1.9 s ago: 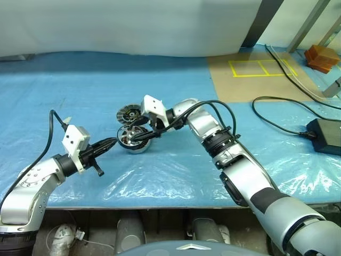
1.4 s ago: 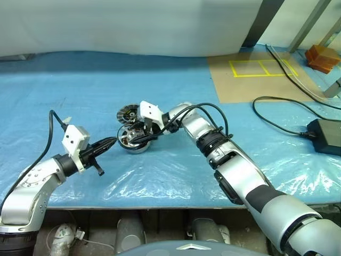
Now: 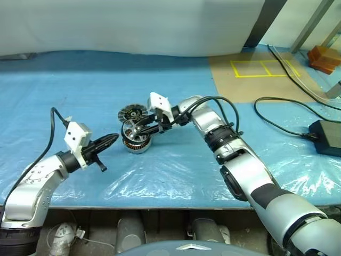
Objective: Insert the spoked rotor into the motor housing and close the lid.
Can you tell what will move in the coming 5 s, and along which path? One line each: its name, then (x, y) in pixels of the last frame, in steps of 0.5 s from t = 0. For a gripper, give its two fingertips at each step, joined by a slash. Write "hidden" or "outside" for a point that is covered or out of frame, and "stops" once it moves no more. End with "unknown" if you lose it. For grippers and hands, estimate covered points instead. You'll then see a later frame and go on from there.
left gripper: (118, 134)/(119, 135) (116, 134)/(117, 135) (114, 133)/(115, 135) (116, 134)/(117, 136) (117, 133)/(118, 135) (118, 133)/(119, 134) (118, 133)/(120, 134) (117, 133)/(119, 134) (116, 133)/(118, 134) (112, 127)/(114, 128) (110, 124)/(112, 125)
right gripper: (137, 133)/(135, 124) (136, 135)/(136, 127) (136, 134)/(137, 127) (138, 133)/(139, 128) (138, 133)/(140, 128) (139, 136)/(143, 127) (137, 137)/(142, 127) (132, 138)/(136, 132) (127, 139)/(129, 137) (150, 104)/(152, 102) (142, 97)/(143, 96)

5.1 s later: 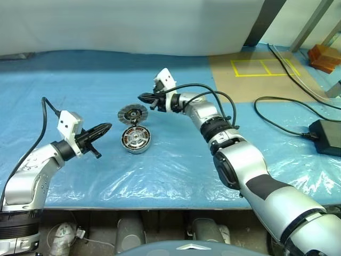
round motor housing: (136, 140) (136, 139) (135, 134) (134, 133) (134, 133) (134, 133) (135, 133) (135, 134) (136, 135) stops
round silver lid: (133, 114) (133, 125) (134, 130) (133, 128) (133, 129) (133, 130) (135, 131) (135, 132) (136, 133) stops
left gripper: (110, 123)/(112, 125) (109, 130)/(111, 131) (109, 129)/(111, 131) (109, 128)/(110, 129) (111, 127)/(113, 129) (112, 128)/(114, 129) (112, 128)/(114, 130) (113, 128)/(114, 130) (120, 134)/(122, 136) (125, 133)/(126, 135) (126, 133)/(128, 135)
right gripper: (137, 98)/(139, 96) (127, 121)/(129, 119) (131, 134)/(132, 132) (129, 134)/(132, 129) (127, 134)/(133, 117) (126, 135)/(133, 116) (128, 135)/(134, 119) (128, 137)/(134, 120) (129, 138)/(135, 121) (130, 139)/(136, 121) (129, 142)/(136, 123)

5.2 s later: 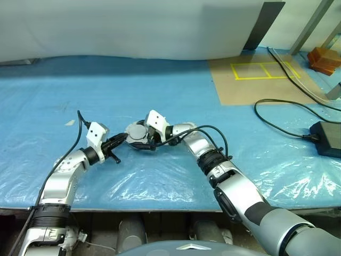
round motor housing: (139, 137) (139, 137) (140, 137) (140, 137) (141, 137) (140, 136) (138, 134) (135, 131) (132, 114) stops
round silver lid: (138, 133) (139, 133) (139, 133) (140, 133) (141, 133) (140, 132) (137, 130) (134, 126) (131, 110) stops
left gripper: (127, 133)/(128, 135) (128, 133)/(129, 135) (129, 132)/(130, 134) (129, 132)/(131, 134) (130, 132)/(131, 133) (129, 132)/(130, 133) (118, 124)/(118, 126) (101, 110)/(100, 114) (108, 118)/(106, 124) (120, 112)/(117, 121) (127, 105)/(125, 116)
right gripper: (129, 144)/(136, 123) (139, 135)/(145, 123) (151, 126)/(155, 124) (150, 128)/(154, 131) (146, 133)/(150, 136) (147, 134)/(151, 137) (147, 132)/(150, 136) (145, 127)/(148, 133) (144, 113)/(147, 119) stops

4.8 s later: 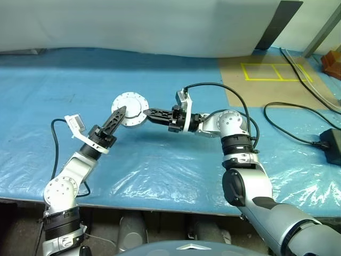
round motor housing: (131, 111) (132, 113) (132, 114) (133, 116) (134, 118) (130, 114) (103, 115) (85, 117) (82, 117) (80, 117) (76, 120)
round silver lid: (130, 109) (131, 111) (132, 113) (133, 114) (134, 116) (129, 113) (102, 113) (84, 114) (81, 114) (79, 114) (75, 116)
left gripper: (126, 106)/(123, 117) (130, 104)/(127, 115) (133, 103)/(131, 113) (134, 104)/(132, 113) (135, 106)/(133, 114) (128, 102)/(127, 110) (98, 103)/(98, 110) (68, 105)/(69, 112) (34, 108)/(36, 113) (84, 71)/(83, 79) (126, 94)/(136, 101)
right gripper: (143, 111)/(147, 118) (144, 112)/(148, 119) (145, 113)/(149, 119) (145, 115)/(149, 121) (146, 116)/(150, 122) (144, 114)/(147, 121) (140, 111)/(143, 118) (137, 108)/(140, 116) (135, 108)/(138, 115) (150, 93)/(154, 100) (167, 98)/(176, 99)

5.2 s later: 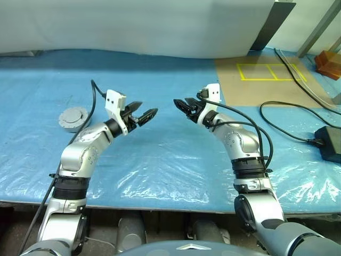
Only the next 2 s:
left gripper: (142, 102)/(158, 109) (142, 98)/(158, 104) (141, 97)/(157, 104) (138, 97)/(155, 103) (134, 98)/(151, 104)
right gripper: (174, 100)/(185, 99) (170, 99)/(181, 97) (165, 98)/(176, 96) (162, 97)/(174, 95) (159, 99)/(170, 96)

